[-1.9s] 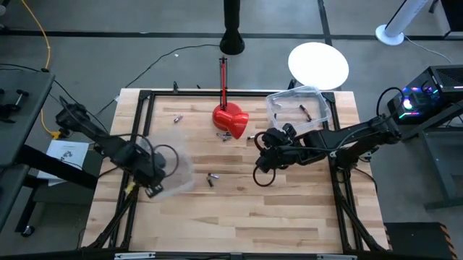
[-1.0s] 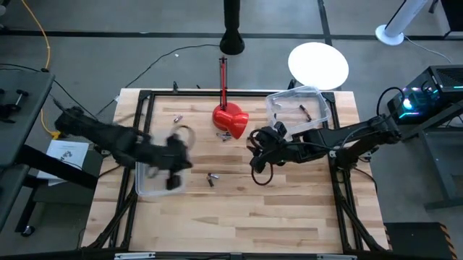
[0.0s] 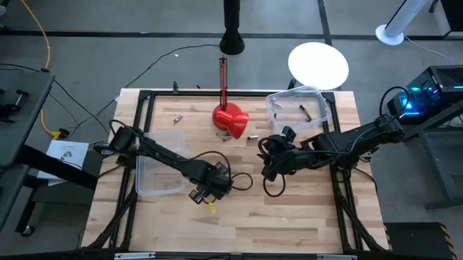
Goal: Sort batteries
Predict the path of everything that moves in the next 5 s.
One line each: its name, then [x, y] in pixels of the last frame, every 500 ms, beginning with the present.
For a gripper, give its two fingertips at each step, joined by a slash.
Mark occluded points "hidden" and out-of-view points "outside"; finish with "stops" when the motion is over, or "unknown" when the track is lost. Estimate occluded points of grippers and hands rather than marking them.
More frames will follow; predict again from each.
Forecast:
dark battery: hidden hidden hidden [230, 114] [236, 115] [238, 116] [238, 116] [239, 110] hidden hidden hidden
robot's left gripper: [216, 182]/[210, 188] [211, 182]/[210, 184] [224, 152]/[224, 154] [227, 115]/[227, 116] [235, 114]/[234, 115] [235, 115]/[235, 116] [237, 115]/[236, 118] [217, 91]/[215, 100] [203, 106]/[202, 113] [204, 111]/[203, 117] [206, 118]/[205, 124]
robot's right gripper: [258, 154]/[263, 145] [258, 152]/[263, 143] [256, 149]/[262, 141] [236, 126]/[240, 116] [230, 126]/[233, 116] [230, 123]/[232, 117] [231, 121]/[232, 119] [248, 109]/[249, 108] [297, 102]/[299, 102] [285, 111]/[289, 110] [273, 116]/[278, 114]

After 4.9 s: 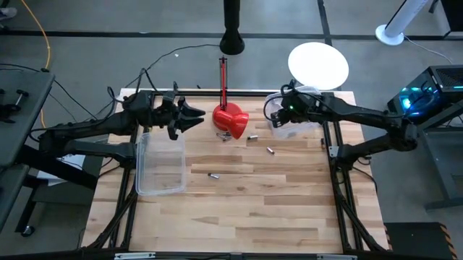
silver and black battery: [271, 151] [271, 151] hidden hidden hidden hidden hidden hidden [167, 157] [161, 172] [155, 186]
robot's left gripper: [205, 114]/[204, 120] [205, 107]/[206, 114] [212, 121]/[211, 128] [211, 126]/[209, 134] [218, 120]/[218, 126] [218, 119]/[219, 125] [210, 110]/[210, 118] [182, 95]/[181, 104] [181, 95]/[180, 104] [181, 93]/[181, 101] [190, 95]/[191, 104]
robot's right gripper: [277, 115]/[283, 113] [264, 128]/[268, 124] [255, 141]/[260, 138] [262, 171]/[267, 166] [271, 158]/[276, 155] [268, 153]/[273, 149] [265, 158]/[266, 158] [200, 146]/[200, 146] [169, 154]/[169, 154] [174, 151]/[177, 142] [218, 149]/[219, 138]

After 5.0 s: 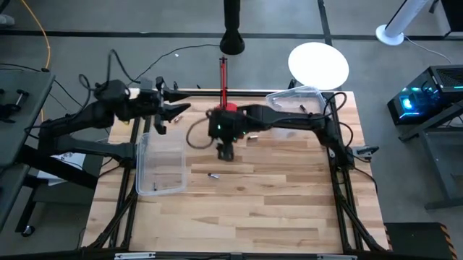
silver and black battery: [213, 176] [213, 176] [213, 176] hidden hidden hidden [163, 161] [159, 163] [156, 165] stops
robot's left gripper: [190, 95]/[191, 104] [199, 107]/[199, 116] [205, 125]/[205, 133] [186, 108]/[184, 116] [160, 92]/[157, 101] [162, 87]/[161, 95] [169, 81]/[176, 85] [174, 104]/[181, 107] [175, 114]/[181, 117] [177, 118]/[182, 120] [185, 103]/[185, 103]
robot's right gripper: [218, 149]/[219, 138] [235, 171]/[237, 162] [215, 177]/[216, 168] [214, 179]/[217, 171] [188, 144]/[188, 143] [175, 152]/[179, 144] [197, 122]/[202, 110] [216, 117]/[223, 106] [218, 128]/[225, 116] [217, 126]/[224, 114] [218, 122]/[225, 111]

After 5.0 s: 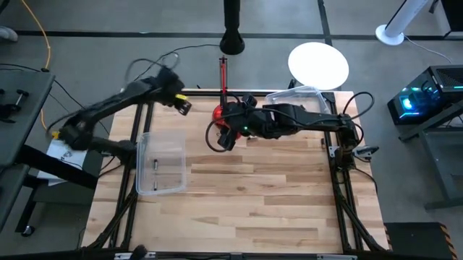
silver and black battery: [252, 137] [252, 137] [252, 137] hidden hidden hidden hidden hidden hidden [208, 138] [179, 145]
robot's left gripper: [185, 103]/[185, 103] [161, 137]/[161, 138] [168, 152]/[169, 155] [177, 143]/[181, 152] [185, 131]/[189, 141] [188, 131]/[192, 141] [189, 131]/[193, 140] [189, 129]/[193, 139] [190, 118]/[195, 129] [193, 107]/[197, 118] [173, 85]/[176, 96]
robot's right gripper: [218, 122]/[225, 111] [220, 114]/[227, 103] [228, 115]/[235, 103] [257, 144]/[261, 132] [252, 143]/[255, 133] [252, 142]/[253, 132] [251, 145]/[252, 139] [253, 149]/[253, 148] [255, 130]/[256, 129] [217, 138]/[218, 137] [178, 147]/[178, 146]

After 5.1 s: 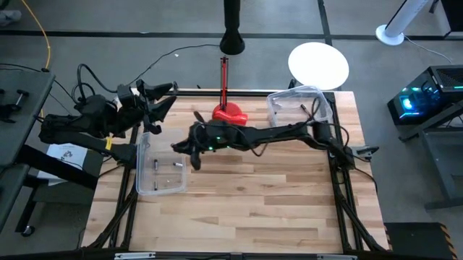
silver and black battery: [172, 147] [170, 151] [161, 155] [158, 155] stops
robot's left gripper: [172, 85]/[176, 96] [172, 85]/[176, 96] [175, 89]/[178, 101] [203, 129]/[206, 140] [218, 136]/[217, 146] [218, 137]/[217, 145] [220, 133]/[219, 141] [220, 137]/[218, 145] [215, 142]/[213, 150] [212, 139]/[208, 146] [210, 140]/[208, 143]
robot's right gripper: [174, 149]/[174, 148] [170, 150]/[171, 146] [191, 128]/[193, 118] [251, 104]/[256, 94] [273, 106]/[280, 97] [272, 112]/[280, 103] [272, 113]/[280, 103] [271, 117]/[279, 107] [271, 121]/[278, 111] stops

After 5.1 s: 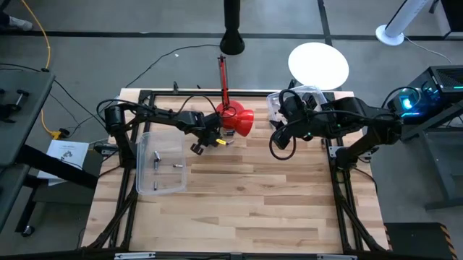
slim gray battery: hidden hidden hidden [251, 199] [270, 222] hidden hidden hidden hidden hidden hidden
robot's left gripper: [211, 140]/[209, 143] [211, 144]/[210, 144] [214, 148]/[213, 148] [208, 150]/[208, 150] [206, 165]/[206, 165] [209, 164]/[209, 164] [208, 165]/[208, 165] [208, 167]/[208, 167] [209, 164]/[209, 164] [218, 151]/[218, 151] [192, 114]/[192, 114]
robot's right gripper: [271, 121]/[278, 112] [271, 122]/[279, 113] [271, 121]/[279, 111] [268, 117]/[276, 108] [281, 205]/[285, 195] [266, 231]/[269, 224] [264, 232]/[268, 226] [269, 237]/[274, 226] [267, 233]/[270, 222] [273, 225]/[273, 224] [263, 186]/[263, 186]

